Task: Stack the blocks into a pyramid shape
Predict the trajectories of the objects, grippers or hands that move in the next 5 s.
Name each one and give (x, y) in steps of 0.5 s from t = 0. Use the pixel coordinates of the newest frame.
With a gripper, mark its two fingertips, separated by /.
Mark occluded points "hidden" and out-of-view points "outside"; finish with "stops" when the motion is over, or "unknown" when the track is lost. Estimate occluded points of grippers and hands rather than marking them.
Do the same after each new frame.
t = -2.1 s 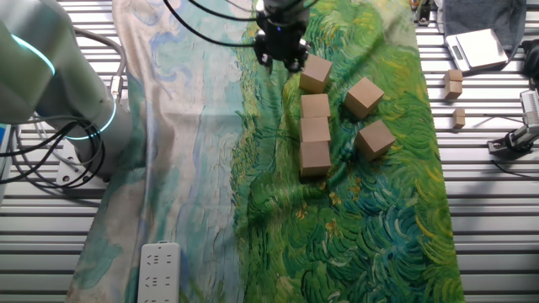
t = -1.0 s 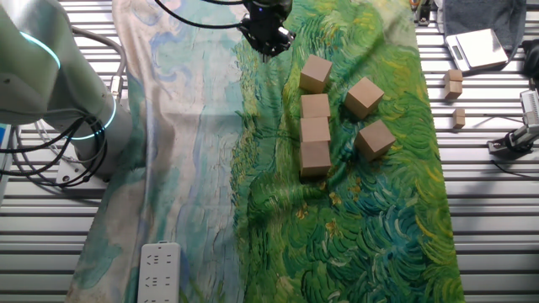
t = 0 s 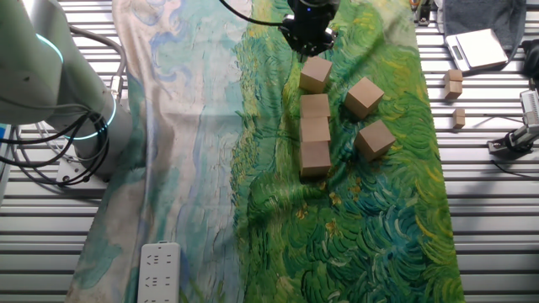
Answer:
wooden cube: (316, 74) (316, 74) (316, 74) (316, 74) (316, 74) (316, 74) (316, 74) (316, 74) (315, 72) (312, 66) (302, 77)
gripper: (302, 60)/(302, 60) (308, 62)/(314, 64) (309, 60)/(324, 65) (300, 58)/(334, 67) (297, 62)/(336, 71) (296, 64)/(335, 74) (296, 68)/(333, 78) (301, 71)/(327, 80) (305, 69)/(326, 77) (299, 62)/(322, 68) (286, 76)/(311, 80)

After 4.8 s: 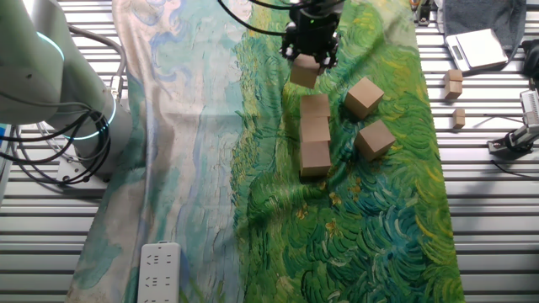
wooden cube: (307, 70) (296, 88) (294, 114) (302, 125) (307, 129) (309, 131) (311, 132) stops
gripper: (292, 68)/(316, 74) (283, 87)/(308, 89) (280, 117)/(306, 116) (289, 127)/(315, 125) (293, 132)/(319, 129) (295, 134)/(321, 131) (298, 135)/(324, 132) stops

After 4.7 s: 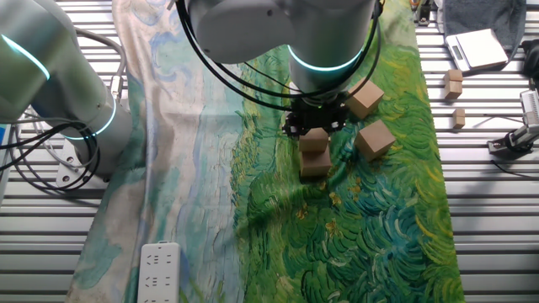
gripper: (300, 136)/(325, 134) (300, 136)/(325, 133) (295, 132)/(332, 129) (288, 108)/(336, 108) (280, 77)/(317, 85) (291, 71)/(304, 75) (296, 73)/(296, 73) (296, 73)/(296, 73) (296, 73)/(296, 73) (299, 73)/(299, 73) (326, 79)/(337, 83)

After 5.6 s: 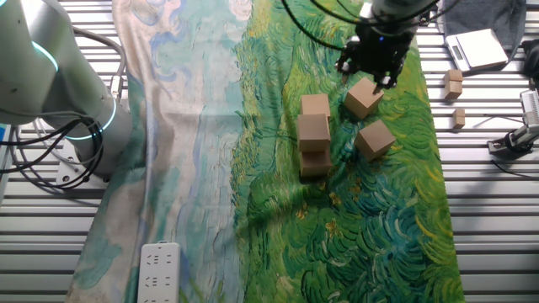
gripper: (349, 84)/(370, 91) (344, 86)/(373, 96) (340, 78)/(373, 90) (353, 84)/(362, 87) (357, 86)/(357, 86) (356, 86)/(356, 86) (357, 86)/(357, 86) (375, 83)/(375, 83) (377, 88)/(378, 88) (370, 84)/(381, 89) (360, 81)/(391, 96)

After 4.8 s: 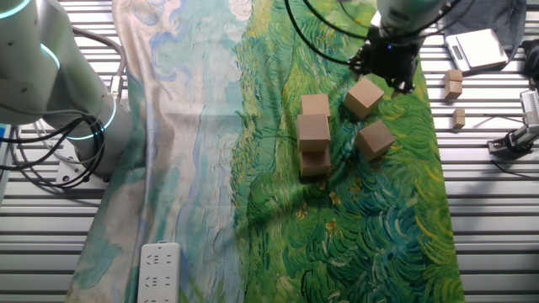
gripper: (364, 83)/(385, 93) (355, 78)/(394, 98) (353, 82)/(390, 104) (352, 82)/(385, 109) (348, 79)/(381, 107) (347, 83)/(379, 109) (346, 85)/(378, 111) (345, 86)/(378, 112) (346, 88)/(376, 111) stops

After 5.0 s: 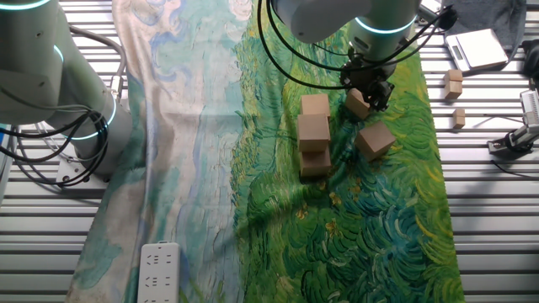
wooden cube: (364, 98) (364, 98) (364, 98) (365, 98) (361, 92) (358, 93) (354, 95) (351, 95) stops
gripper: (349, 91)/(373, 110) (349, 91)/(373, 110) (349, 91)/(373, 110) (349, 91)/(373, 110) (349, 85)/(370, 99) (349, 85)/(370, 100) (344, 88)/(365, 103) (339, 86)/(360, 102) (338, 88)/(360, 102) (336, 92)/(363, 99) (335, 94)/(363, 97)

